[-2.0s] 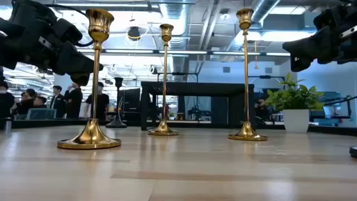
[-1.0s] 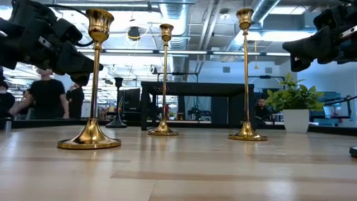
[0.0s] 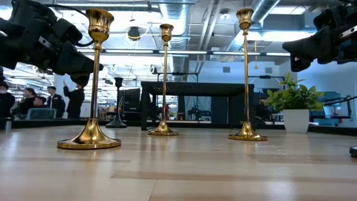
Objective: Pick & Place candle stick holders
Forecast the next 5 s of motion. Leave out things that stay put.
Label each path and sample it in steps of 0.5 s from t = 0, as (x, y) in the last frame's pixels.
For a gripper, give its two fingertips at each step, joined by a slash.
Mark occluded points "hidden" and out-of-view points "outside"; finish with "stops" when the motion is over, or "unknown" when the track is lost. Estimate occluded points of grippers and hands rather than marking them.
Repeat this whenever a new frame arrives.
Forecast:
robot's left gripper: (101, 67)/(101, 67) (101, 67)/(101, 67) (101, 66)/(101, 66) (102, 65)/(101, 65) (102, 63)/(102, 63) (103, 62)/(102, 61) (104, 57)/(104, 57) stops
robot's right gripper: (284, 48)/(284, 48) (284, 48)/(284, 48) (284, 48)/(284, 48) (284, 48)/(284, 48) (284, 48)/(284, 48) (284, 48)/(284, 48) (284, 48)/(284, 48) (283, 52)/(283, 52) (276, 60)/(276, 60) (273, 48)/(270, 50) (267, 51)/(259, 59)

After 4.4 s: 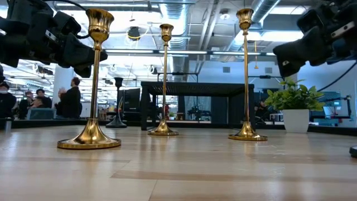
gold candlestick holder: (247, 75) (247, 75) (247, 75) (247, 75) (247, 76) (239, 54) (230, 25) (219, 33) (217, 49) (219, 55) (221, 56)
robot's right gripper: (275, 50)/(274, 51) (267, 51)/(260, 59) (250, 47)/(243, 55) (240, 57)/(236, 63) (238, 55)/(238, 56) (229, 35)/(229, 36) (226, 0)/(226, 0) (216, 20)/(216, 20) (212, 42)/(212, 42) (215, 46)/(215, 46) (217, 50)/(217, 50)

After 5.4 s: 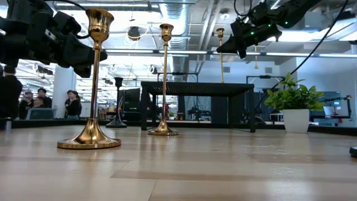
robot's right gripper: (217, 50)/(217, 50) (216, 48)/(216, 48) (211, 52)/(211, 52) (213, 52)/(213, 52) (216, 52)/(216, 52) (215, 51)/(216, 53) (221, 43)/(224, 48) (246, 25)/(246, 30) (265, 18)/(265, 18) (271, 27)/(271, 27) (268, 41)/(268, 41)

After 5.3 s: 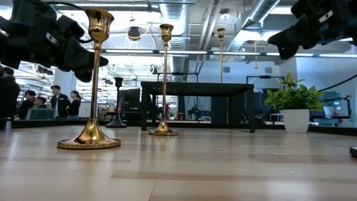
robot's left gripper: (107, 62)/(106, 61) (112, 53)/(112, 53) (138, 60)/(135, 56) (160, 65)/(156, 58) (164, 63)/(162, 56) (168, 57)/(166, 50) (167, 57)/(166, 50) (167, 56)/(166, 51) (167, 55)/(167, 52) stops

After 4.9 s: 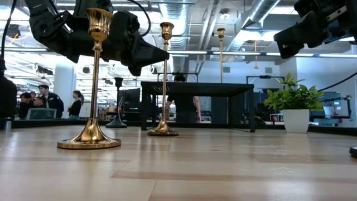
gold candlestick holder: (165, 79) (172, 71) (175, 36) (175, 28) (168, 40) (173, 53) stops
robot's left gripper: (167, 53)/(167, 52) (174, 45)/(174, 45) (175, 10)/(175, 9) (174, 5)/(174, 4) (167, 27)/(167, 27) (173, 42)/(173, 42) (172, 46)/(173, 46) (172, 47)/(173, 46) (169, 46)/(173, 44) (161, 34)/(165, 31) (143, 26)/(144, 24)

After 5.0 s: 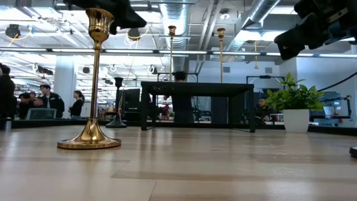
robot's left gripper: (143, 26)/(144, 24) (133, 33)/(133, 33) (125, 59)/(125, 59) (115, 85)/(115, 85) (108, 92)/(109, 91) (112, 99)/(119, 98) (113, 99)/(125, 98) (116, 100)/(129, 98) (119, 100)/(125, 99) (121, 99)/(122, 99) (125, 98)/(125, 98)

